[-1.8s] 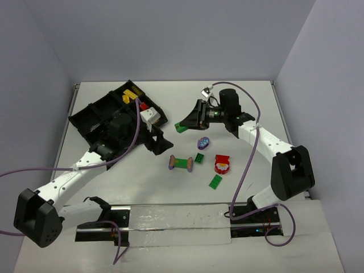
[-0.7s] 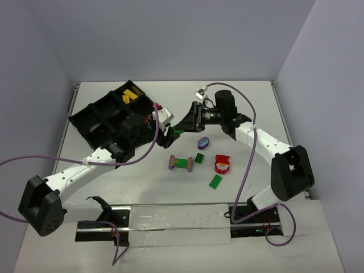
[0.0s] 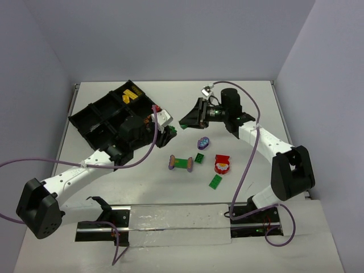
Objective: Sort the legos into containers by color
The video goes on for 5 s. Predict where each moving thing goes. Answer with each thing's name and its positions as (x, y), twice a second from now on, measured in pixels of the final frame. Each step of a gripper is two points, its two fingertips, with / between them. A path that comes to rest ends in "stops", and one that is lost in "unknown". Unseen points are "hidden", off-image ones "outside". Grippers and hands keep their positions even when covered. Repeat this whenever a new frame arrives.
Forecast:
green square brick: (172, 130) (163, 126) hidden hidden (128, 126) (128, 126) (128, 125) (127, 124) (127, 124) (127, 124) hidden
green square brick: (184, 126) (197, 121) (200, 125) (192, 127) (170, 123) hidden (129, 133) (131, 135) stops
robot's left gripper: (172, 128)/(176, 133) (153, 121)/(159, 124) (126, 116)/(133, 114) (118, 124)/(131, 117) (108, 115)/(125, 105) (78, 100)/(95, 85) (81, 106)/(99, 92) (86, 117)/(104, 103) (114, 122)/(132, 114) (121, 124)/(139, 117) (122, 124)/(140, 117)
robot's right gripper: (180, 122)/(183, 124) (194, 117)/(197, 120) (196, 122)/(200, 124) (195, 126)/(200, 128) (161, 123)/(168, 122) (130, 122)/(136, 120) (120, 121)/(132, 120) (142, 121)/(156, 118) (200, 155)/(211, 155) (196, 156)/(208, 158) (196, 157)/(205, 159)

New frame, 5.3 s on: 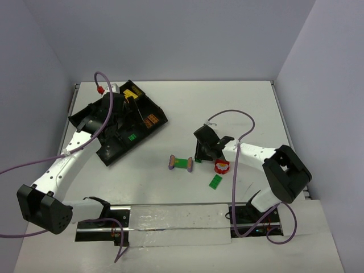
small green brick: (198, 159) hidden (141, 132) (131, 132) (119, 130) hidden (119, 130) stops
robot's left gripper: (122, 124)/(140, 117) (114, 114)/(133, 105) (108, 104)/(127, 92) (111, 105)/(130, 95) (109, 106)/(129, 96) (151, 129)/(171, 130) (197, 172)/(215, 181) (207, 179)/(223, 188) (211, 180)/(222, 187) (210, 179)/(219, 185) (209, 179)/(214, 182)
robot's right gripper: (197, 156)/(202, 157) (174, 138)/(180, 138) (135, 125)/(141, 125) (124, 126)/(137, 125) (153, 132)/(167, 130) (217, 136)/(231, 141) (239, 125)/(253, 134) (239, 123)/(253, 131) stops

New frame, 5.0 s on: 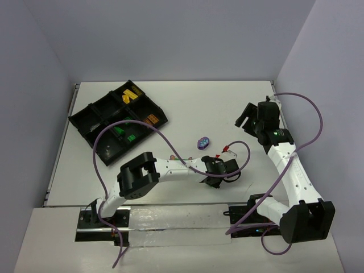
purple oval brick with blue print: (203, 143) (203, 143) (203, 143) (203, 143) (203, 143) (203, 143) (203, 143) (189, 132) (166, 115) (143, 97) (102, 103)
robot's left gripper: (209, 179)/(213, 182) (188, 152)/(193, 153) (130, 122)/(134, 120) (116, 129)/(130, 123) (140, 119)/(158, 117) (186, 129)/(201, 137) (195, 141)/(208, 150) (198, 140)/(207, 147) (194, 137)/(201, 142) (136, 91)/(146, 91) (90, 102)/(99, 98)
robot's right gripper: (238, 121)/(251, 129) (238, 118)/(251, 126) (236, 116)/(250, 123) (236, 116)/(250, 123) (220, 124)/(235, 129) (243, 120)/(257, 128) (243, 121)/(257, 129) (243, 121)/(257, 129) (240, 122)/(255, 129) (231, 132)/(245, 138) (233, 133)/(247, 140)

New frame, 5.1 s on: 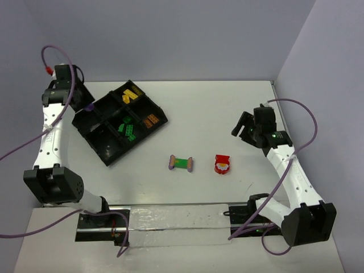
purple oval brick with blue print: (89, 106) (88, 118) (91, 121) hidden (87, 122) stops
green brick with purple-orange cap: (186, 164) (186, 164) (186, 164) (186, 164) (186, 164) (186, 164) (183, 165) (180, 165) (183, 161) (186, 155) (186, 153)
robot's left gripper: (81, 107)/(90, 101) (84, 120)/(90, 114) (79, 124)/(92, 112) (110, 106)/(126, 100) (159, 162)/(175, 166) (162, 166)/(174, 170) (159, 164)/(170, 166) (162, 164)/(173, 167) (162, 162)/(179, 166) (170, 156)/(185, 159) (169, 159)/(180, 161)
robot's right gripper: (233, 132)/(247, 139) (231, 132)/(245, 138) (230, 132)/(245, 138) (223, 134)/(238, 139) (216, 142)/(232, 145) (203, 154)/(218, 156) (188, 170)/(202, 170) (182, 170)/(195, 170) (190, 168)/(205, 168) (197, 166)/(213, 168) (191, 167)/(204, 164)

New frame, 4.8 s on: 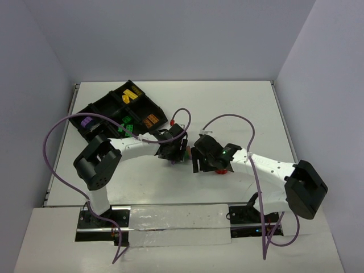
purple and orange rounded brick: (172, 158) hidden hidden (173, 158) (173, 157) (173, 156) (170, 151) (169, 145) (171, 140) stops
thin green brick: hidden (178, 154) (178, 155) (179, 156) (179, 156) (178, 154) (174, 150) (173, 143) (175, 138) stops
green brick with purple-orange cap: (186, 154) (186, 152) (186, 152) (186, 153) (186, 153) (188, 152) (197, 150) (202, 150) stops
robot's left gripper: (169, 158)/(182, 160) (171, 160)/(176, 161) (172, 160)/(177, 161) (171, 161)/(176, 162) (171, 161)/(176, 162) (171, 160)/(175, 161) (167, 156)/(172, 157) (167, 147)/(172, 147) (169, 143)/(174, 144) stops
robot's right gripper: (194, 169)/(209, 167) (186, 161)/(199, 158) (191, 161)/(204, 157) (190, 159)/(199, 155) (188, 156)/(194, 154) (194, 152)/(196, 152) (203, 150)/(205, 150) (198, 148)/(211, 147) (182, 134)/(193, 138) (175, 136)/(185, 141) (171, 134)/(179, 139)

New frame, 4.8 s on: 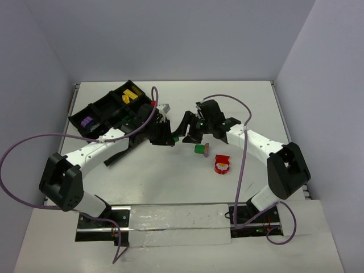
purple and orange rounded brick: (171, 139) (170, 138) (158, 134) (145, 130) (90, 107) (87, 118) (85, 118) (83, 119) hidden hidden hidden
thin green brick: (175, 137) (175, 136) (184, 137) (195, 138) (197, 142) (196, 142) (195, 142) (179, 146) (161, 148) (161, 154) (158, 155)
robot's left gripper: (170, 143)/(174, 143) (169, 141)/(174, 141) (166, 143)/(170, 143) (144, 136)/(148, 135) (88, 110)/(92, 106) (87, 119)/(90, 115) (85, 122)/(94, 110) (112, 112)/(126, 105) (124, 130)/(137, 123) (116, 133)/(130, 126) (117, 135)/(132, 127)
robot's right gripper: (172, 136)/(182, 141) (171, 134)/(175, 137) (187, 130)/(192, 133) (192, 136)/(198, 139) (194, 140)/(200, 142) (193, 141)/(199, 143) (193, 142)/(199, 143) (173, 147)/(179, 147) (157, 147)/(163, 146) (157, 154)/(163, 153) (151, 154)/(165, 151)

